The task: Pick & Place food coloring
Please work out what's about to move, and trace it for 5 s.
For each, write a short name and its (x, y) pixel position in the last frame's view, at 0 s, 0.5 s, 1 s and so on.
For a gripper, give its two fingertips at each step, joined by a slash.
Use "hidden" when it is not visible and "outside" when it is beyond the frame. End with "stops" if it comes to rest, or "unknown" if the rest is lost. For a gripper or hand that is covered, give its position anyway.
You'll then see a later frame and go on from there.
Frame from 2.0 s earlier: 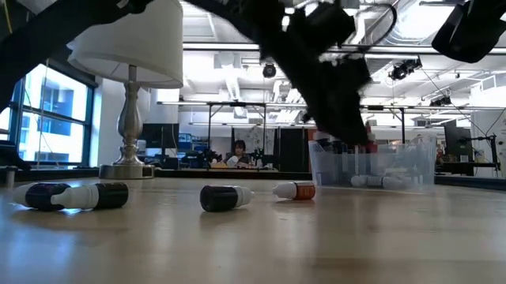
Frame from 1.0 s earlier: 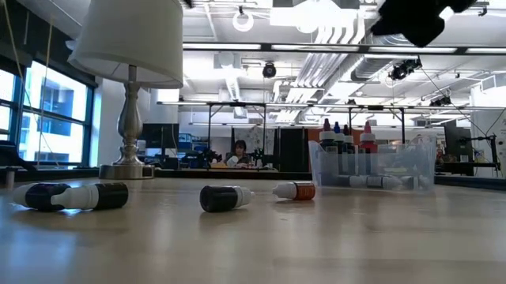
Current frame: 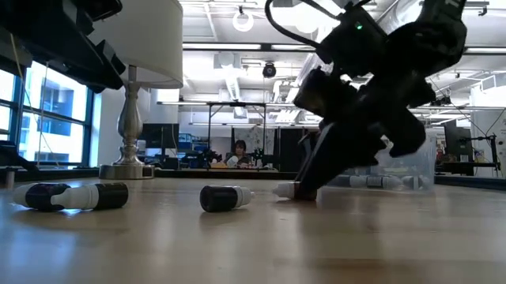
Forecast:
orange food coloring bottle: (296, 191) (297, 168) (383, 111) (379, 120) (387, 136) (395, 160) (398, 182) stops
dark food coloring bottle: (225, 198) (225, 198) (225, 198) (225, 198) (225, 198) (225, 198) (225, 198) (225, 198) (234, 189) (280, 144) (343, 130)
robot's left gripper: (119, 85)/(99, 68) (120, 85)/(100, 68) (128, 85)/(111, 70) (125, 87)/(110, 69) (124, 86)/(109, 68) (120, 87)/(104, 69) (120, 87)/(104, 69) (122, 88)/(106, 69) (117, 90)/(100, 71) (114, 93)/(97, 75) (113, 95)/(97, 78)
robot's right gripper: (301, 193)/(293, 193) (298, 175)/(294, 175) (381, 115)/(380, 115) (380, 132)/(378, 132) (393, 145)/(392, 145) (395, 152)/(394, 152) (341, 71)/(336, 81) (287, 98)/(275, 108) (215, 206)/(207, 202) (216, 190)/(214, 190) (357, 116)/(356, 115)

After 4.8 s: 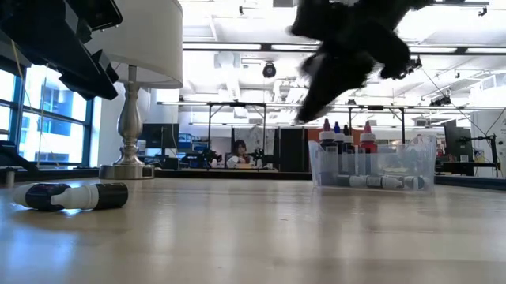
dark food coloring bottle: (307, 117) (398, 150) (398, 173) stops
purple food coloring bottle: (43, 196) (43, 196) (43, 196) (43, 196) (43, 196) (49, 196) (82, 184) (212, 115) (330, 84) (344, 123) (358, 163)
black food coloring bottle: (92, 196) (92, 196) (92, 196) (92, 196) (92, 196) (92, 196) (102, 197) (176, 201) (286, 206) (342, 208) (397, 210)
robot's left gripper: (113, 95)/(96, 78) (114, 95)/(98, 78) (109, 95)/(91, 76) (83, 114)/(56, 93) (77, 163)/(36, 154) (73, 208)/(33, 209) (70, 209)/(53, 210) (210, 124)/(205, 124) (329, 85)/(330, 84) (378, 114)/(383, 116) (363, 138)/(372, 143)
robot's right gripper: (297, 120)/(294, 120) (391, 149)/(391, 147) (365, 119)/(365, 121) (322, 40)/(316, 52) (322, 58)/(317, 69) (323, 58)/(318, 69) (332, 46)/(327, 56) (422, 82)/(416, 92) (433, 75)/(424, 85) stops

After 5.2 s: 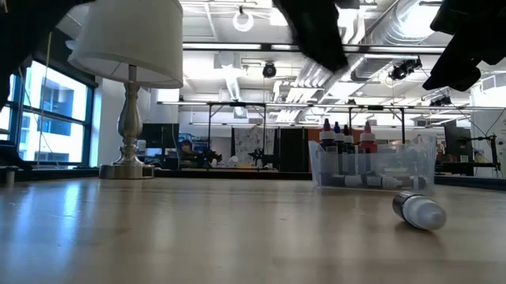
black food coloring bottle: (419, 211) (416, 211) (416, 211) (416, 211) (418, 211) (416, 211) (398, 207) (342, 121) (372, 121) (414, 167) (414, 174)
robot's left gripper: (337, 80)/(345, 79) (238, 16)/(239, 8) (166, 59)/(158, 48) (142, 100)/(123, 84) (144, 98)/(126, 83) (148, 91)/(131, 73) (145, 91)/(127, 72) (144, 92)/(126, 74) (149, 92)/(133, 75) (151, 85)/(138, 67) (119, 15)/outside
robot's right gripper: (434, 76)/(426, 87) (418, 48)/(409, 60) (401, 64)/(394, 73) (364, 40)/(351, 49) (415, 87)/(371, 100) (457, 181)/(393, 178) (434, 249)/(380, 239) (311, 137)/(299, 134) (370, 118)/(369, 116) (374, 130)/(372, 125) (335, 14)/(331, 18)

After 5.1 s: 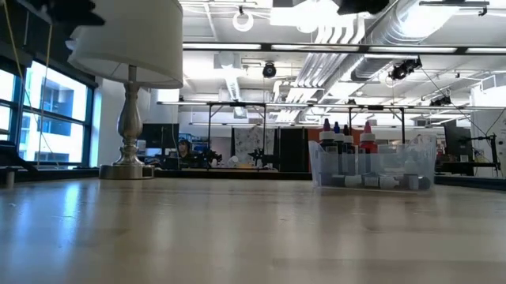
robot's left gripper: (108, 21)/(99, 6) (112, 61)/(109, 51) (125, 74)/(124, 66) (126, 88)/(124, 82) stops
robot's right gripper: (342, 8)/(337, 15) (377, 21)/(372, 31) (393, 45)/(387, 54) (392, 52)/(386, 60) stops

